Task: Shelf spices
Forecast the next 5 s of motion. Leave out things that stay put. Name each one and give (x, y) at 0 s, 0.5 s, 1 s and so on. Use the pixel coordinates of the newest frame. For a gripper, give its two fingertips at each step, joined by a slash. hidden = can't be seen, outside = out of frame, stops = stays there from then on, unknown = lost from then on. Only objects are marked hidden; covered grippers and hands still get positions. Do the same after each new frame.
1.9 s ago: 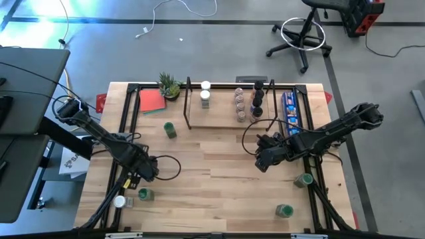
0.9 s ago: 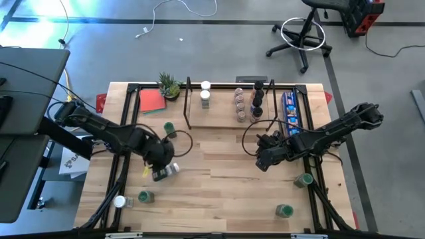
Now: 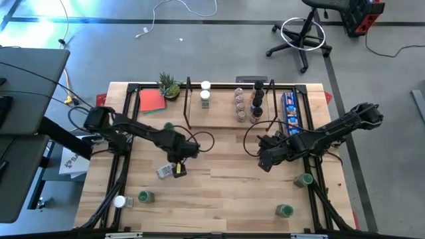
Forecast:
white-capped spice bottle: (168, 171) (167, 171) (186, 165) (205, 160) (212, 160) (211, 165) (212, 164) (211, 168) stops
robot's left gripper: (176, 159)/(179, 171) (176, 164)/(178, 171) (211, 140)/(217, 146) (215, 142)/(223, 147) (217, 150)/(224, 157) (221, 151)/(227, 159) (218, 141)/(225, 147) (211, 148)/(219, 156) (218, 153)/(222, 164) (218, 159)/(219, 171) (219, 165)/(221, 175)
robot's right gripper: (259, 156)/(265, 146) (259, 155)/(265, 145) (261, 156)/(267, 146) (267, 158)/(271, 147) (266, 157)/(271, 147) (261, 159)/(267, 149) (256, 158)/(262, 148) (255, 156)/(261, 147) (257, 157)/(263, 147) stops

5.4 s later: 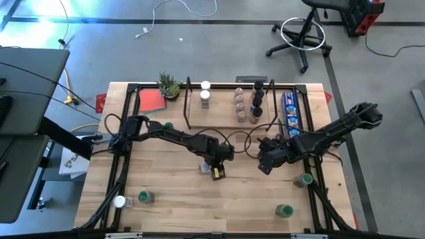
white-capped spice bottle: (211, 168) (217, 161) (223, 155) (227, 152) (228, 156) (227, 160) (226, 161) (226, 161) (226, 161) (231, 167) (236, 174)
robot's left gripper: (218, 161)/(220, 169) (225, 133)/(232, 139) (230, 151)/(232, 160) (232, 144)/(236, 152) (232, 149)/(236, 157) (234, 152)/(238, 164) (230, 138)/(235, 151) (235, 129)/(234, 142) (220, 129)/(218, 141) (212, 135)/(212, 142) (226, 158)/(226, 160)
robot's right gripper: (259, 159)/(265, 150) (266, 161)/(271, 151) (268, 162)/(273, 152) (269, 163)/(274, 153) (270, 164)/(275, 154) (269, 164)/(275, 153) (269, 162)/(274, 152) (261, 155)/(268, 146) (261, 158)/(267, 149) (259, 155)/(266, 146) (258, 155)/(266, 146)

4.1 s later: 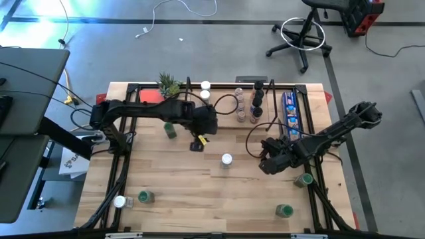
white-capped spice bottle: (226, 161) (232, 168) (237, 176) (237, 178) (232, 173) (226, 168) (222, 164) (220, 162) stops
robot's left gripper: (212, 130)/(210, 141) (216, 137)/(216, 144) (225, 162)/(225, 165) (230, 173)/(230, 174) (230, 157)/(230, 158) (220, 164)/(221, 166) (213, 156)/(213, 159) (212, 156)/(214, 165) (215, 152)/(219, 163) (216, 152)/(223, 163) (217, 148)/(223, 159)
robot's right gripper: (260, 157)/(267, 148) (259, 155)/(266, 147) (259, 155)/(266, 147) (261, 161)/(266, 150) (253, 181)/(251, 169) (241, 185)/(242, 174) (228, 156)/(232, 145) (254, 149)/(261, 138) (262, 133)/(268, 121) (264, 124)/(270, 112) (264, 123)/(271, 111)

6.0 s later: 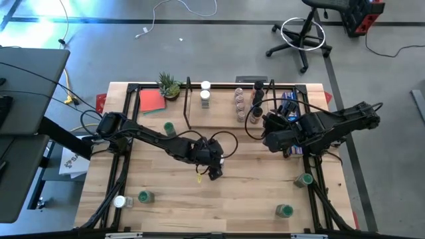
white-capped spice bottle: (219, 161) hidden hidden hidden hidden (211, 160) hidden hidden (205, 109) stops
robot's left gripper: (216, 153)/(222, 164) (218, 152)/(223, 162) (218, 151)/(223, 160) (216, 152)/(221, 161) (217, 150)/(222, 157) (218, 150)/(222, 157) (214, 134)/(214, 142) (210, 112)/(208, 121) (207, 106)/(205, 115) (206, 103)/(203, 113) (205, 97)/(203, 108)

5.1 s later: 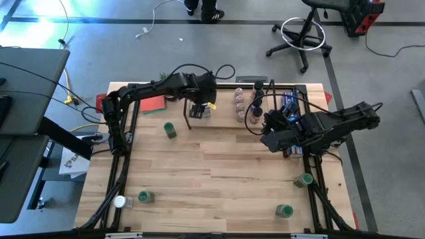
white-capped spice bottle: (123, 202) (123, 202) (123, 202) (123, 202) (123, 202) (123, 202) (123, 202) (124, 201) (127, 195) (136, 186) (168, 167)
robot's left gripper: (205, 95)/(204, 106) (206, 97)/(205, 108) (202, 121)/(206, 131) (160, 178)/(162, 188) (126, 195)/(128, 211) (120, 194)/(122, 210) (119, 195)/(119, 212) (117, 198)/(117, 210) (118, 194)/(119, 205) (127, 181)/(130, 190) (157, 160)/(159, 169)
robot's right gripper: (263, 123)/(271, 112) (263, 123)/(271, 112) (262, 125)/(269, 114) (243, 120)/(249, 107) (243, 120)/(247, 107) (243, 121)/(248, 108) (243, 121)/(248, 108) (243, 121)/(248, 108) (243, 121)/(248, 108) (244, 121)/(248, 107) (249, 119)/(254, 106)

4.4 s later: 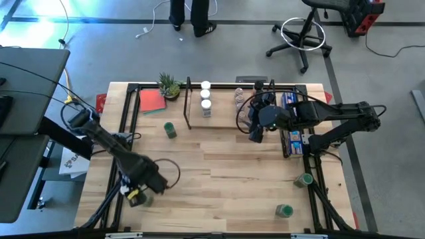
white-capped spice bottle: (129, 190) (161, 171) (187, 156) (198, 148) (198, 148) hidden hidden hidden hidden hidden hidden
robot's left gripper: (122, 185)/(125, 195) (149, 164)/(151, 173) (182, 153)/(184, 161) (192, 144)/(194, 154) (195, 140)/(195, 152) (195, 140)/(196, 150) (198, 141)/(199, 150) (197, 141)/(199, 152) (195, 140)/(197, 153) (198, 142)/(200, 154) (204, 144)/(205, 153)
robot's right gripper: (243, 121)/(248, 108) (247, 119)/(252, 106) (257, 122)/(263, 109) (258, 123)/(265, 111) (259, 123)/(265, 111) stops

